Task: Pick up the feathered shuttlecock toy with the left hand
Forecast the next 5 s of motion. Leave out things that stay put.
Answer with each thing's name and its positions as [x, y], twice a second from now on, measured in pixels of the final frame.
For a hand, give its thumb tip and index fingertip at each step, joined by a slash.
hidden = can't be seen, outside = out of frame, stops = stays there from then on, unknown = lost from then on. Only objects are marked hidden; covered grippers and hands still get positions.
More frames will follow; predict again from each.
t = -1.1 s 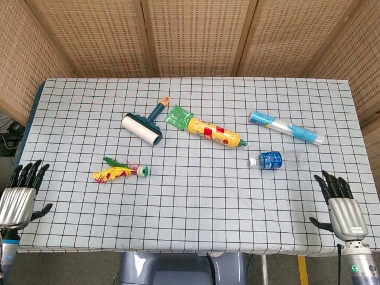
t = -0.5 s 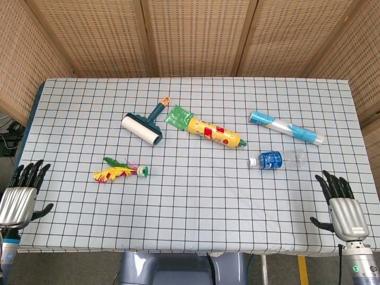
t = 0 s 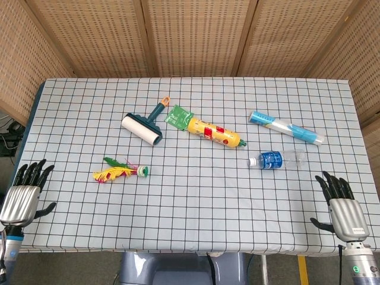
feathered shuttlecock toy: [121, 171] [121, 171] [121, 171] [121, 171] [121, 171] [122, 172] [121, 171] [117, 170] [112, 164] [103, 158] [102, 158]
left robot hand: [55, 204]/[53, 166] [68, 192]/[71, 165] [87, 185]/[91, 166] [98, 183]/[102, 164] [106, 181]/[110, 164] [110, 181]/[113, 168] [107, 180]/[107, 177] [102, 178]/[102, 178] [97, 168]/[98, 166] [94, 160]/[95, 157] [98, 160]/[100, 155]
right robot hand: [311, 219]/[315, 176] [312, 218]/[317, 176] [313, 217]/[319, 175] [315, 216]/[322, 173] [317, 216]/[325, 173] stops

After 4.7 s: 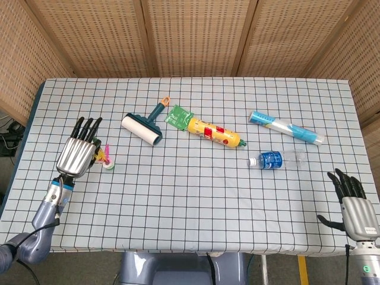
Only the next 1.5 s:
feathered shuttlecock toy: [100, 156] [104, 160] [113, 162] [113, 163]
left robot hand: [94, 158]/[95, 154] [100, 162]/[103, 156] [105, 164]/[107, 159] [93, 168]/[97, 133]

